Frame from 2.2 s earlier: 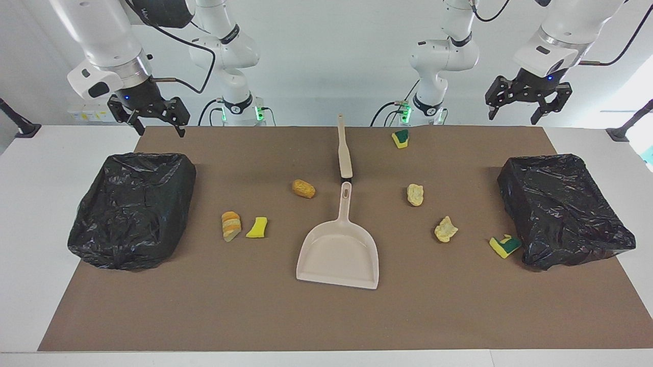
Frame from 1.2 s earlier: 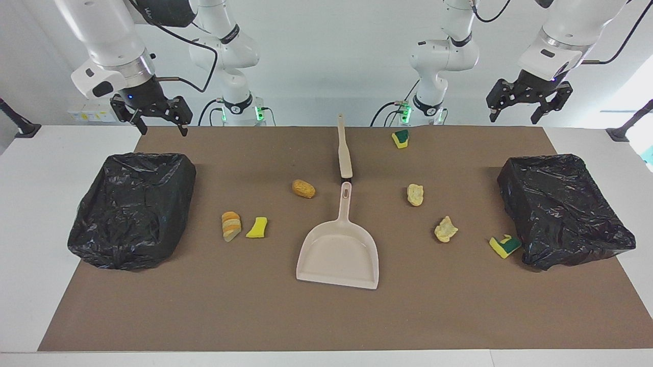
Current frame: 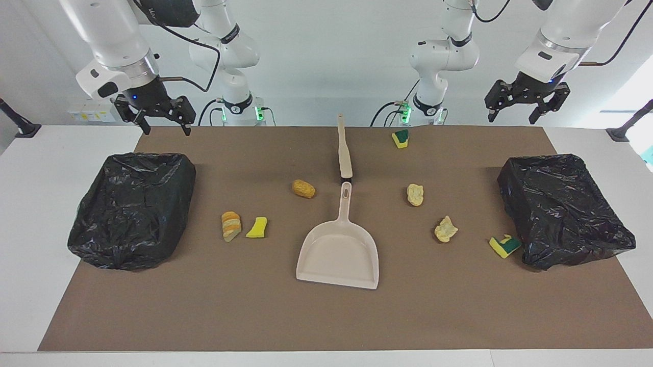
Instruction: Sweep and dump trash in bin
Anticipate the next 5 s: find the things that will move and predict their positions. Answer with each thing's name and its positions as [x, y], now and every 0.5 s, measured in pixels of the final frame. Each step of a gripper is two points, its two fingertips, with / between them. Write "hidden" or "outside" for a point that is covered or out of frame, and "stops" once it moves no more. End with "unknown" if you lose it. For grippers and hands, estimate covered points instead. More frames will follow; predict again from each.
beige hand brush: [344, 152] [344, 152] [344, 152] [344, 152] [344, 152] [344, 152] [344, 152] [344, 152] [345, 152] [360, 155] [390, 161]
robot's left gripper: [493, 119]/[531, 121] [479, 115]/[516, 116] [423, 116]/[456, 120] [380, 125]/[408, 129] [343, 128]/[369, 128] [329, 130]/[353, 130] [329, 133]/[352, 133] [335, 136]/[346, 135] [339, 136]/[345, 136] [346, 133]/[352, 133] [376, 137]/[383, 136]
robot's right gripper: [150, 132]/[187, 133] [163, 129]/[199, 129] [182, 135]/[217, 132] [215, 162]/[249, 159] [260, 184]/[291, 183] [298, 193]/[328, 194] [325, 198]/[353, 200] [334, 204]/[351, 205] [336, 206]/[345, 207] [334, 207]/[343, 208] [321, 208]/[331, 207]

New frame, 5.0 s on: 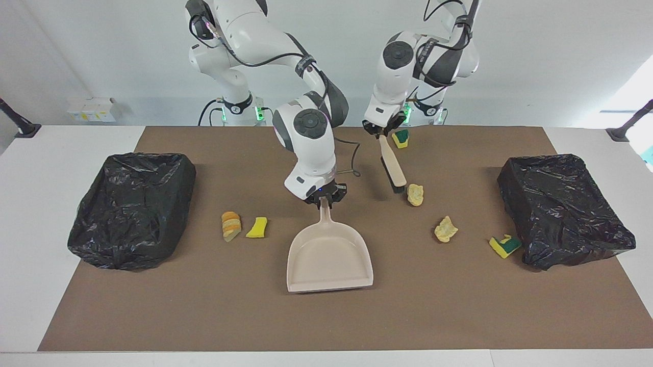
beige dustpan: [329, 251] [333, 238] [332, 218] [331, 202] [339, 199] stops
beige hand brush: [390, 161] [450, 179] [489, 202] [522, 226] [517, 229] [490, 219] [459, 208] [424, 199] [388, 192] [364, 184] [367, 183]
green and yellow sponge piece: [504, 246] [504, 246] [504, 246] [504, 246] [501, 247] [477, 238] [448, 227] [411, 217] [372, 207] [350, 201] [352, 197]
pale yellow food scrap: [446, 229] [446, 229] [446, 229] [446, 229] [446, 229] [442, 230] [437, 231] [406, 226] [370, 220] [344, 215] [345, 212]
small bread piece: [415, 194] [415, 194] [415, 194] [415, 194] [415, 194] [415, 194] [415, 194] [410, 192] [403, 191] stops
robot's left gripper: [376, 137]/[383, 136] [432, 152]/[439, 150] [483, 173]/[491, 172] [510, 198]/[518, 198] [507, 204]/[516, 203] [479, 193]/[487, 193] [452, 183]/[460, 183] [422, 178]/[430, 179] [388, 168]/[395, 170] [361, 157]/[367, 159] [364, 160]/[371, 161]
robot's right gripper: [321, 208]/[331, 207] [300, 200]/[309, 196] [297, 198]/[301, 190] [292, 193]/[294, 185] [304, 192]/[305, 184] [300, 195]/[301, 188] stops

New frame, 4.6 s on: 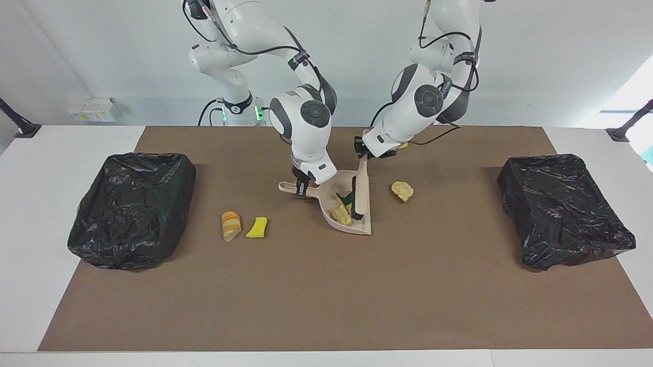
beige hand brush: [361, 183] [368, 183] [380, 183] [406, 170] [416, 162] [415, 170] [383, 174] [362, 178] [387, 180] [417, 181] [436, 169]
green and yellow sponge piece: [347, 200] [353, 197] [356, 197] [353, 192] [350, 189] [350, 189] [342, 189] [337, 189] stops
small bread piece: [402, 191] [402, 191] [402, 191] [402, 191] [403, 190] [408, 189] [376, 196] [352, 202] stops
robot's left gripper: [360, 157]/[367, 158] [365, 160]/[371, 161] [374, 161]/[381, 162] [403, 145]/[410, 146] [411, 140]/[417, 140] [409, 150]/[416, 150] [377, 157]/[383, 158] [350, 154]/[355, 155] [371, 157]/[375, 157] [410, 161]/[415, 160] [429, 150]/[435, 149]

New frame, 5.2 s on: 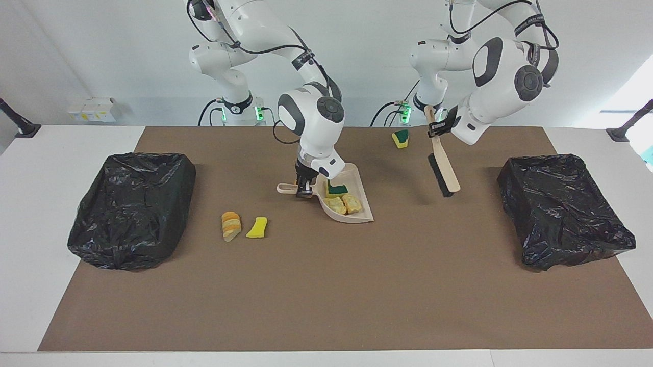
beige hand brush: [442, 158] [435, 137] [428, 116] [425, 116] [420, 120] [412, 126] [402, 134] [391, 150] [386, 149] [394, 144] [395, 134]
green and yellow sponge piece: [400, 139] [400, 139] [400, 139] [400, 139] [400, 139] [400, 139] [397, 139] [391, 141] hidden [387, 152] [387, 150]
robot's left gripper: [430, 136]/[437, 134] [419, 107]/[425, 105] [412, 99]/[418, 97] [407, 100]/[412, 98] [406, 103]/[411, 101] [393, 109]/[398, 107] [390, 117]/[395, 115] [373, 134]/[377, 132] [366, 134]/[371, 132] [377, 127]/[381, 125] [378, 115]/[383, 113]

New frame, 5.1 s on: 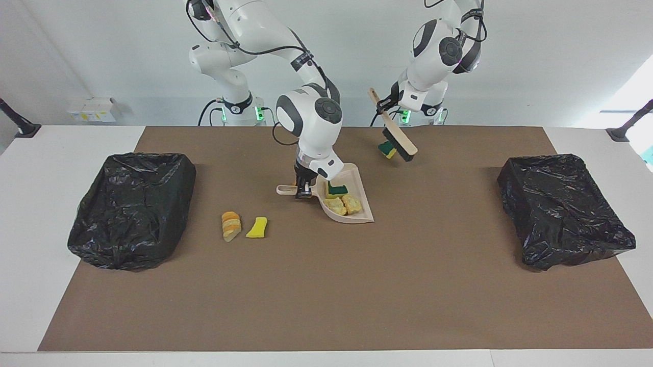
beige hand brush: [395, 131] [406, 131] [412, 134] [413, 151] [407, 156] [383, 160] [369, 164] [368, 167] [368, 186] [369, 212] [375, 221]
green and yellow sponge piece: [388, 150] [396, 149] [401, 150] [401, 152] [396, 155] [370, 167] [355, 174] [353, 178] [351, 187] [348, 200] [351, 205]
robot's left gripper: [378, 113]/[383, 111] [390, 113]/[395, 111] [398, 115]/[403, 113] [398, 131]/[403, 130] [375, 139]/[380, 138] [354, 141]/[359, 139] [349, 146]/[354, 144] [337, 159]/[342, 158] [339, 171]/[345, 171] [354, 187]/[360, 187] [359, 195]/[366, 195]

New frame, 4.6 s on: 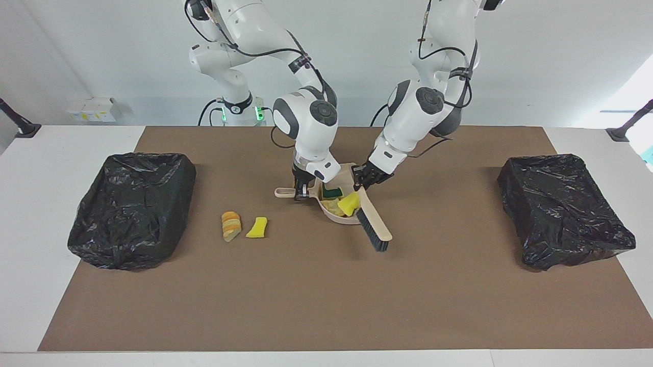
beige dustpan: [335, 194] [335, 194] [335, 194] [302, 190] [246, 199] [174, 199] [129, 189] [106, 181] [89, 176] [81, 177] [74, 174]
beige hand brush: [371, 215] [377, 223] [386, 222] [390, 169] [386, 147] [367, 142] [353, 141] stops
green and yellow sponge piece: [331, 193] [331, 193] [331, 193] [299, 188] [245, 194] [173, 192] [124, 181] [107, 174] [99, 171] [99, 175] [104, 177]
green and yellow sponge piece: [349, 204] [352, 205] [353, 205] [320, 202] [260, 211] [173, 212] [124, 203] [139, 198] [149, 202] [152, 208] [152, 208]
pale yellow food scrap: [334, 207] [334, 207] [334, 207] [299, 204] [239, 213] [158, 211] [106, 200] [103, 193] [120, 193] [138, 197] [138, 197]
small bread piece: [349, 207] [349, 207] [349, 207] [316, 206] [257, 215] [177, 216] [128, 206] [128, 195] [144, 190] [160, 189] [160, 189]
robot's left gripper: [356, 190]/[362, 190] [363, 196]/[370, 196] [380, 172]/[388, 172] [382, 140]/[390, 140] [381, 123]/[388, 123] [365, 121]/[371, 121] [349, 121]/[355, 121] [346, 123]/[352, 123] [341, 125]/[360, 125] [348, 139]/[373, 139] [382, 147]/[410, 146]
robot's right gripper: [297, 200]/[297, 192] [297, 200]/[297, 192] [292, 198]/[292, 190] [257, 193]/[258, 185] [196, 198]/[199, 189] [121, 189]/[127, 180] [68, 171]/[75, 163] [40, 164]/[47, 155] [29, 156]/[35, 147] [8, 150]/[14, 140] [20, 144]/[26, 135]

